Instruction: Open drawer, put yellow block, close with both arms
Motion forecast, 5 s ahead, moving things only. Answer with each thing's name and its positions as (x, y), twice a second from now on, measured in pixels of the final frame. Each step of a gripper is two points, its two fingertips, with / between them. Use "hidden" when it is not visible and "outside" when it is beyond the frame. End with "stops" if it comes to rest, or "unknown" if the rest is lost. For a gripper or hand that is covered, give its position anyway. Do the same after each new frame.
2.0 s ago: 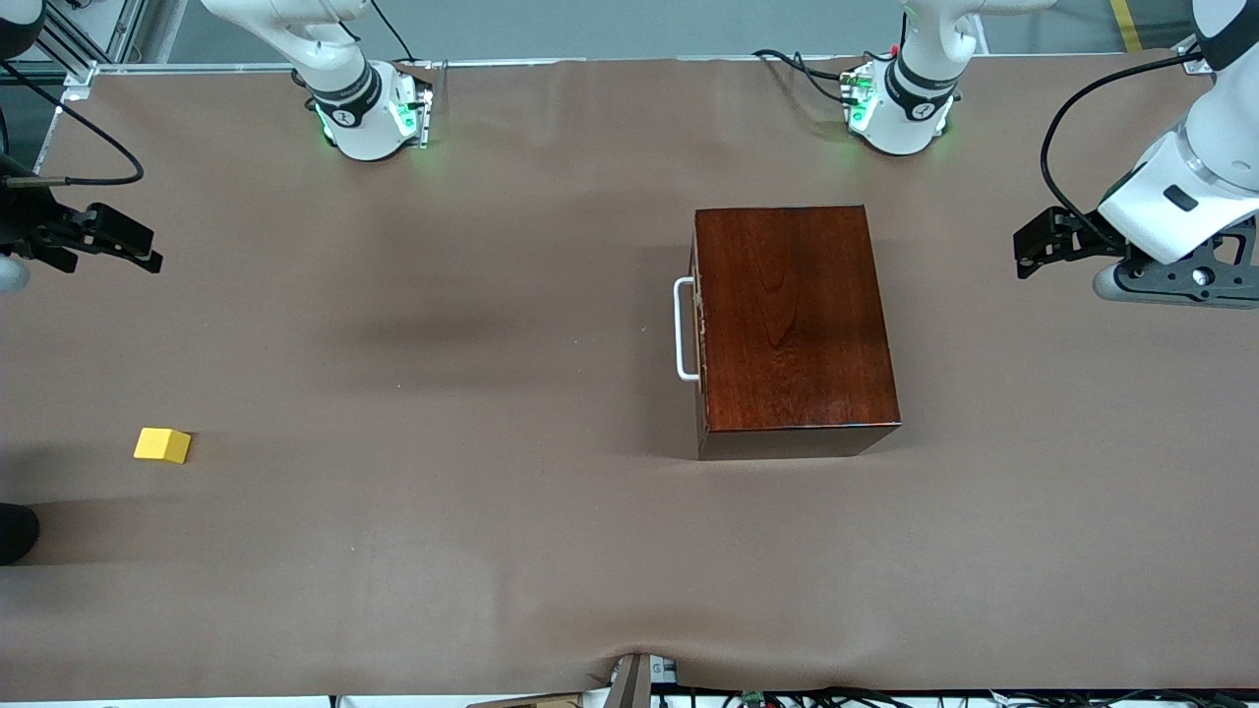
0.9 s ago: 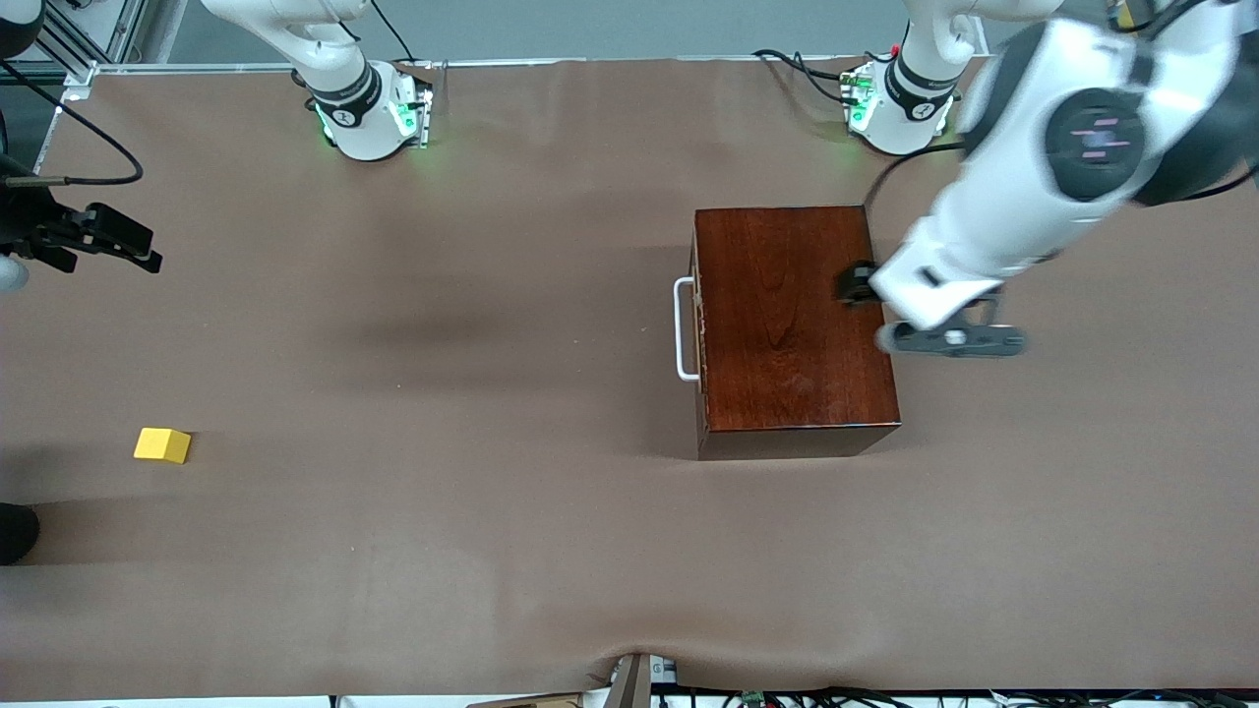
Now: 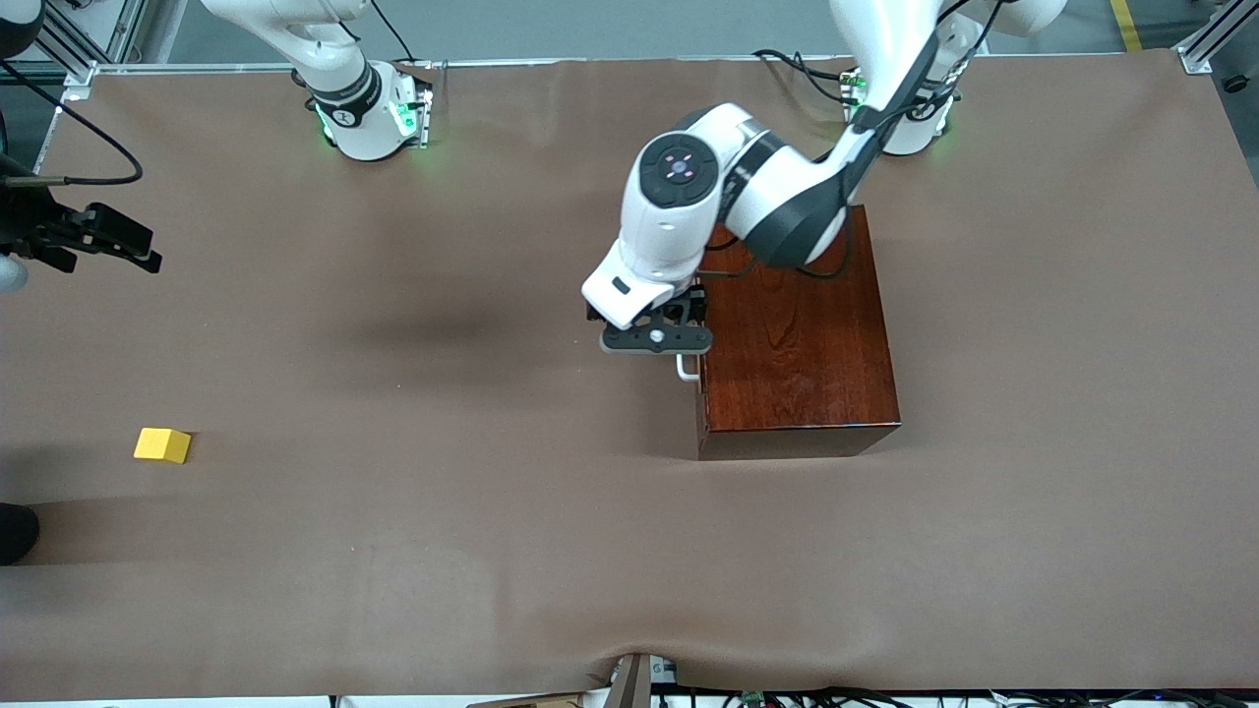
wooden drawer with white handle: (775, 330) (775, 330) (775, 330) (775, 330) (775, 330) (751, 332) (708, 333) (671, 336) stops
robot's left gripper: (610, 326)/(672, 327) (614, 336)/(672, 335) (631, 329)/(687, 326) (624, 323)/(679, 317) (624, 326)/(677, 317) (607, 330)/(660, 321) (531, 321)/(586, 322) (513, 318)/(569, 323) (489, 311)/(550, 320) (556, 363)/(622, 362) (732, 444)/(802, 435)
robot's right gripper: (77, 265)/(155, 265) (77, 265)/(155, 265) (77, 265)/(155, 265) (77, 265)/(155, 265) (77, 265)/(155, 265) (77, 265)/(155, 265) (62, 267)/(142, 269) outside/(21, 319) outside/(41, 405) (72, 451)/(131, 457) (108, 442)/(162, 446)

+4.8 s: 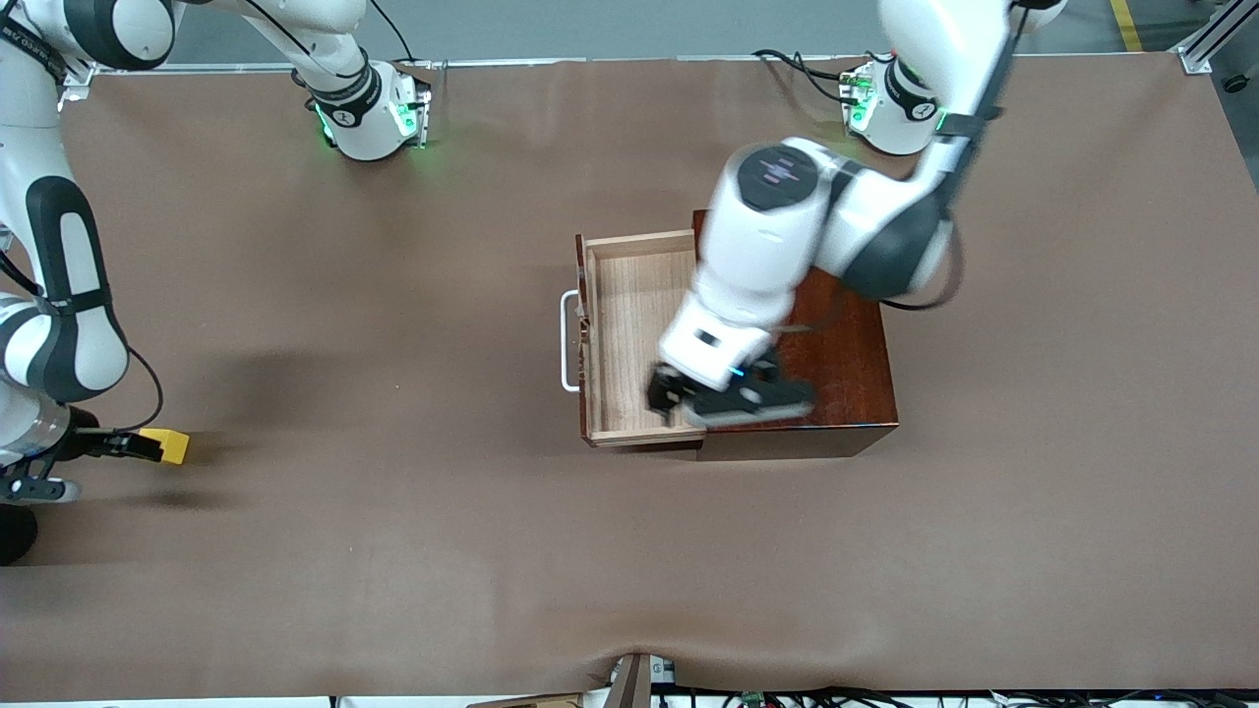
yellow block: (161, 446) (158, 450) (156, 454) (115, 423) (282, 374) (509, 338) (609, 370) (639, 376) (646, 371) stops
robot's left gripper: (668, 423)/(737, 415) (850, 441)/(923, 435) (996, 354)/(1077, 356) (1029, 292)/(1113, 296) (1057, 272)/(1142, 280) (1051, 265)/(1137, 272) (1044, 263)/(1129, 272) (1038, 263)/(1123, 272) (1036, 265)/(1120, 270) (1004, 269)/(1082, 268) (829, 288)/(898, 271)
robot's right gripper: (99, 451)/(154, 455) (130, 437)/(180, 440) (141, 449)/(172, 450) (93, 428)/(130, 429) (248, 363)/(286, 368) (504, 318)/(541, 325) (605, 363)/(640, 366) (622, 373)/(655, 376) (631, 362)/(669, 364) (581, 360)/(639, 369) (353, 315)/(425, 328)

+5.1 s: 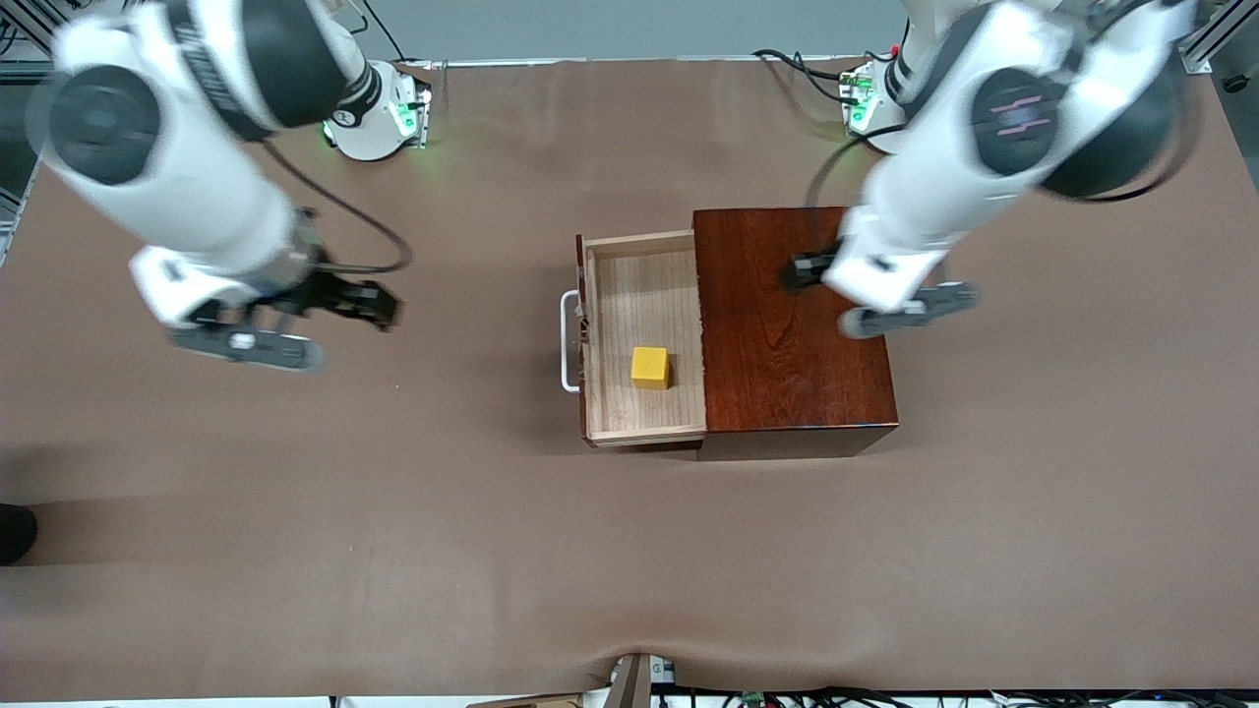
yellow block: (649, 368) (649, 368) (649, 368) (649, 368) (649, 368) (657, 363) (681, 364) (702, 362) hidden hidden hidden
wooden drawer with white handle: (663, 338) (663, 338) (663, 338) (663, 338) (663, 338) (670, 335) (697, 336) (729, 334) (769, 330) stops
robot's left gripper: (792, 289)/(859, 270) (637, 289)/(693, 259) (561, 322)/(593, 277) (554, 341)/(560, 289) (569, 352)/(568, 301) (575, 344)/(577, 294) (603, 348)/(602, 297) (643, 358)/(638, 305) (688, 374)/(679, 321) stops
robot's right gripper: (308, 310)/(382, 323) (102, 291)/(182, 298) (66, 284)/(146, 290) stops

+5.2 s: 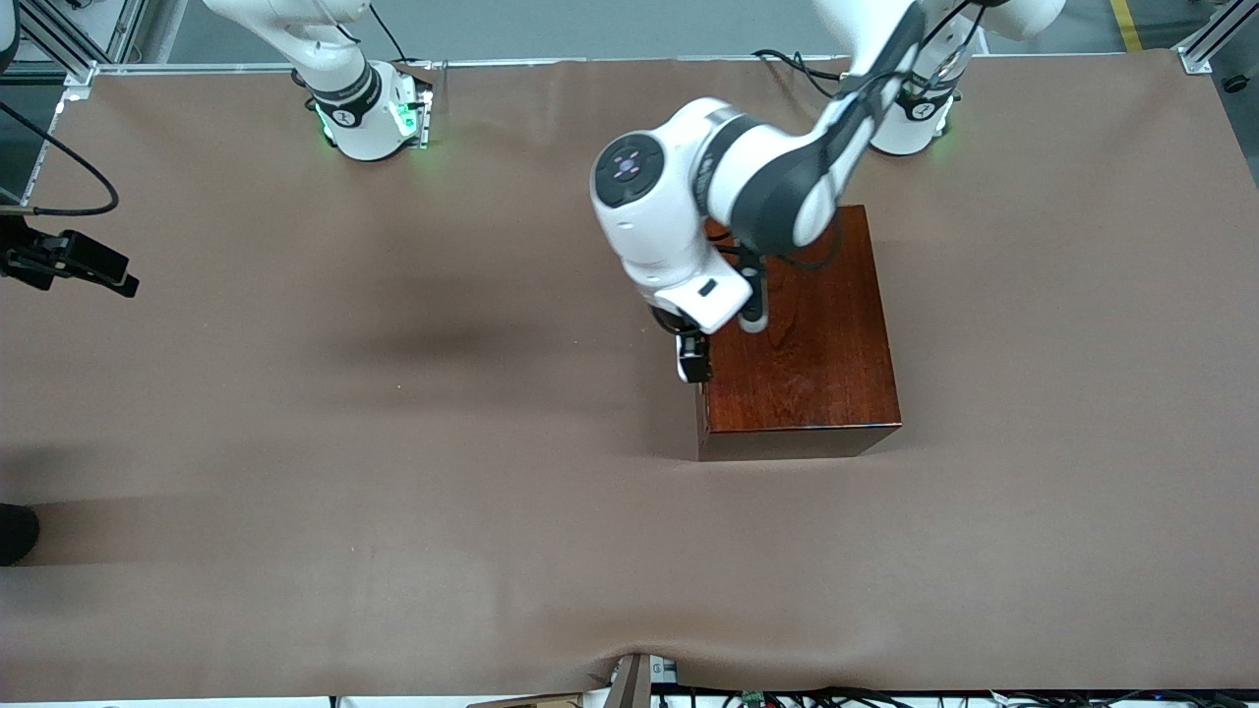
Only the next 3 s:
robot's left gripper: (705, 374)/(703, 317) (829, 422)/(832, 355) (948, 405)/(966, 337) (1057, 329)/(1105, 280) (1056, 253)/(1136, 242) (1051, 222)/(1138, 229) (1059, 222)/(1147, 227)

